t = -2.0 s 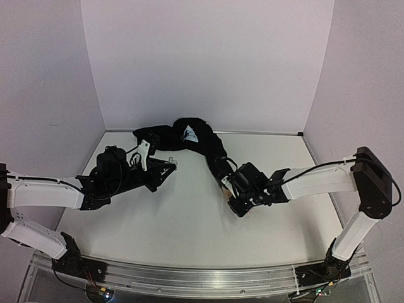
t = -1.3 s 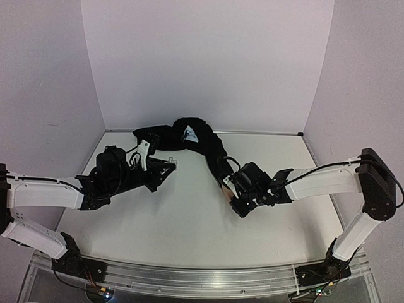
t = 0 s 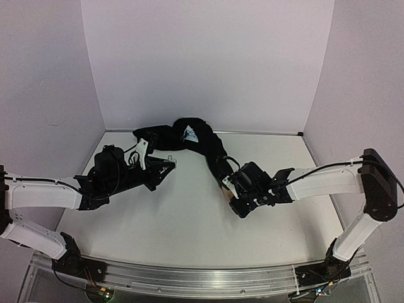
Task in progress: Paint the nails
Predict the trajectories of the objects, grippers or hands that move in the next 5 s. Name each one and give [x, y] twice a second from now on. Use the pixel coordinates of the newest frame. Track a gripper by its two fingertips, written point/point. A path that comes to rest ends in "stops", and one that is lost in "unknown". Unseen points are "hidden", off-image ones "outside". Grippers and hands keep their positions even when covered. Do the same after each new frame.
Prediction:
clear nail polish bottle: [170, 162] [170, 163] [170, 163] [170, 164] [170, 165] [170, 165] [170, 165] [169, 164] [166, 162] [163, 161] [164, 170]
black nail polish brush cap: [232, 205] [231, 204] [230, 203] [230, 203] [231, 204] [231, 205] [232, 206] [235, 204] [233, 188] [227, 164] [193, 158]
left gripper: [175, 164]/[170, 161] [175, 165]/[169, 161] [175, 165]/[169, 162] [174, 167]/[169, 162] [174, 167]/[169, 163] [174, 167]/[169, 163] [174, 167]/[169, 163] [173, 166]/[167, 162] [171, 165]/[165, 161] [167, 164]/[162, 159] [168, 174]/[163, 168]
right gripper: [230, 205]/[234, 201] [229, 204]/[233, 200] [228, 203]/[232, 199] [228, 203]/[232, 199] [229, 204]/[233, 200] [229, 205]/[233, 201] [230, 206]/[234, 202] [233, 204]/[237, 200] [232, 188]/[235, 184] [227, 163]/[230, 159] [193, 157]/[196, 153]

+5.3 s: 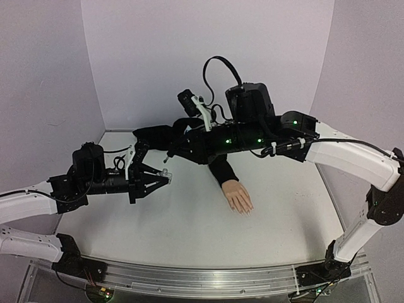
clear nail polish bottle: [165, 177] [165, 179] [165, 180] [165, 181] [165, 183] [165, 185] [165, 186] [166, 190] [167, 181] [170, 157] [178, 148]
black nail polish brush cap: [170, 155] [171, 162] [170, 164] [170, 166] [169, 169] [168, 172] [167, 175] [168, 182] [169, 172] [171, 148] [178, 138]
left gripper: [169, 181]/[163, 174] [169, 183]/[164, 175] [169, 184]/[164, 176] [169, 185]/[164, 177] [169, 186]/[164, 179] [169, 188]/[164, 181] [169, 190]/[164, 182] [169, 194]/[165, 186] [172, 184]/[166, 177] [176, 159]/[169, 155] [183, 150]/[177, 146]
right gripper: [170, 153]/[173, 149] [171, 159]/[173, 155] [170, 161]/[172, 157] [169, 164]/[172, 159] [168, 167]/[171, 163] [166, 170]/[169, 166] [166, 173]/[169, 169] [167, 180]/[170, 176] [167, 171]/[170, 168] [176, 153]/[181, 148] [189, 151]/[194, 142]

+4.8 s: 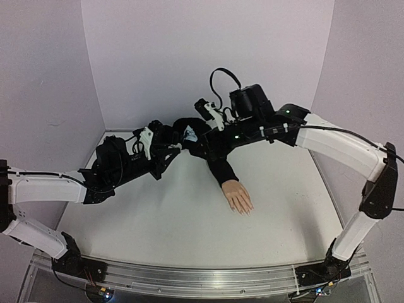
clear nail polish bottle: [175, 148] [183, 147] [187, 143] [192, 139] hidden [210, 131] [215, 134] [216, 134] [212, 131] [202, 136] [202, 141]
black nail polish brush cap: [175, 138] [183, 137] [186, 132] [192, 129] [207, 121] [211, 121] [216, 122] [217, 122] [214, 120] [204, 126] [201, 130]
left gripper: [180, 150]/[174, 146] [187, 150]/[181, 145] [192, 144]/[185, 140] [197, 140]/[190, 137] [210, 132]/[204, 129] [215, 133]/[208, 129] [219, 135]/[213, 131] [220, 136]/[214, 131] [217, 133]/[210, 128] [207, 138]/[200, 134] [206, 144]/[200, 139]
right gripper: [190, 151]/[196, 145] [187, 149]/[190, 138] [183, 134]/[187, 128] [188, 131]/[193, 126] [203, 131]/[212, 124] [214, 128]/[215, 123] [214, 128]/[216, 122] [213, 126]/[216, 121] [209, 122]/[215, 118] [201, 129]/[207, 125] [199, 130]/[202, 124]

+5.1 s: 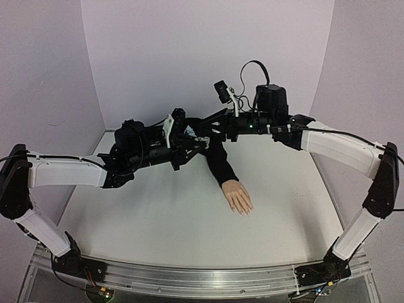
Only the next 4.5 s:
clear nail polish bottle: [202, 141] [201, 142] hidden [195, 135] [199, 139] [196, 140] [187, 140] [185, 137] [185, 134] [184, 130]
black nail polish brush cap: [201, 131] [200, 131] [198, 123] [196, 125] [198, 128] [195, 129] [187, 130] [186, 127] [186, 123] [186, 119]
left gripper: [206, 145]/[201, 140] [205, 145]/[199, 140] [201, 135]/[195, 131] [200, 136]/[194, 133] [203, 142]/[198, 137] [200, 142]/[194, 138] [191, 142]/[185, 138] [189, 139]/[183, 135] [189, 135]/[182, 132] [188, 132]/[182, 128]
right gripper: [199, 129]/[202, 123] [196, 131]/[199, 125] [194, 124]/[200, 121] [194, 125]/[198, 119] [196, 129]/[198, 122] [192, 129]/[196, 123] [187, 132]/[191, 126] [185, 131]/[190, 125] [184, 128]/[189, 123] [183, 126]/[189, 121]

